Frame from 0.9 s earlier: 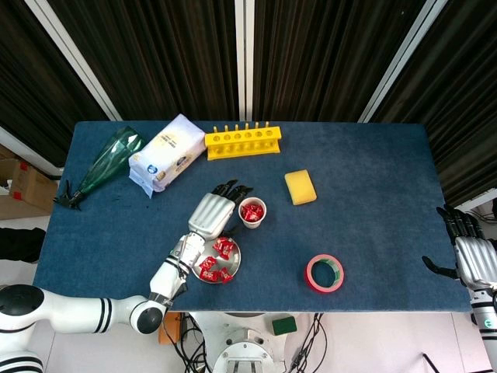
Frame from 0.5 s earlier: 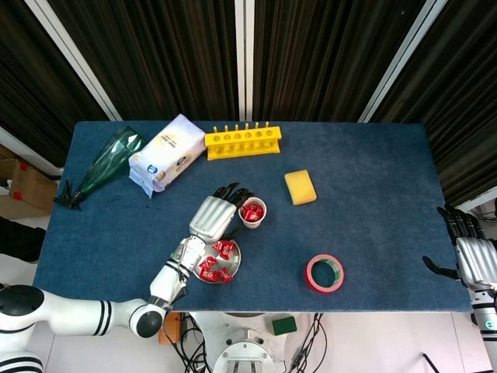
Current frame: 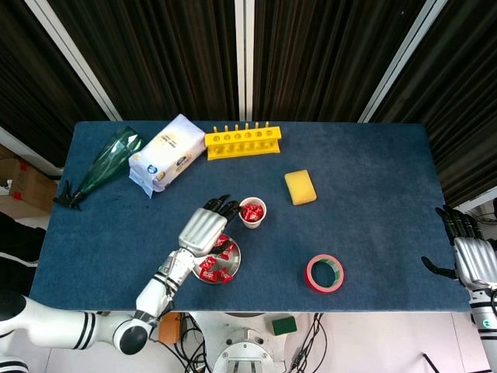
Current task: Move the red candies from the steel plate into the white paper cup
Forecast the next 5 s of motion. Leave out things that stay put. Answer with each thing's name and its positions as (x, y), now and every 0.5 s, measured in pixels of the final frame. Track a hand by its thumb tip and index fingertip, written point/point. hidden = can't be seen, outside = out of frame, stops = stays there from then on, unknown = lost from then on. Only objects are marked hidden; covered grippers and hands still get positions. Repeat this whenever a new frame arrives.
red wrapped candy: (207, 263) (207, 263) (207, 263) (207, 263) (207, 264) (207, 261) (219, 226) (239, 206) (244, 203) stops
left robot hand: (230, 242)/(241, 207) (196, 272)/(210, 240) (198, 274)/(211, 246) (203, 271)/(214, 253) (205, 270)/(214, 255) (205, 267)/(212, 250) (217, 231)/(221, 216) (237, 215)/(240, 198) (244, 213)/(253, 186) (237, 220)/(247, 189) (207, 253)/(216, 230)

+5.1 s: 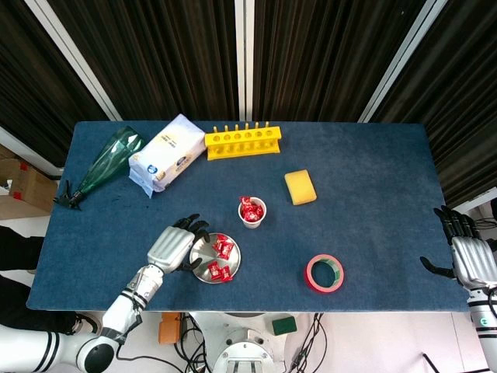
red wrapped candy: (225, 274) (225, 274) (225, 274) (224, 274) (221, 274) (209, 267) (217, 217) (246, 204) (251, 201) (248, 205) (251, 210)
red wrapped candy: (214, 271) (214, 271) (215, 273) (214, 272) (213, 271) (202, 263) stops
left robot hand: (200, 260)/(208, 240) (207, 284)/(221, 263) (218, 283)/(231, 267) (218, 281)/(228, 267) (218, 280)/(223, 271) (208, 268)/(210, 259) (217, 224)/(219, 214) (250, 213)/(252, 204) (252, 206)/(253, 197) (249, 211)/(251, 202) (252, 219)/(256, 207)

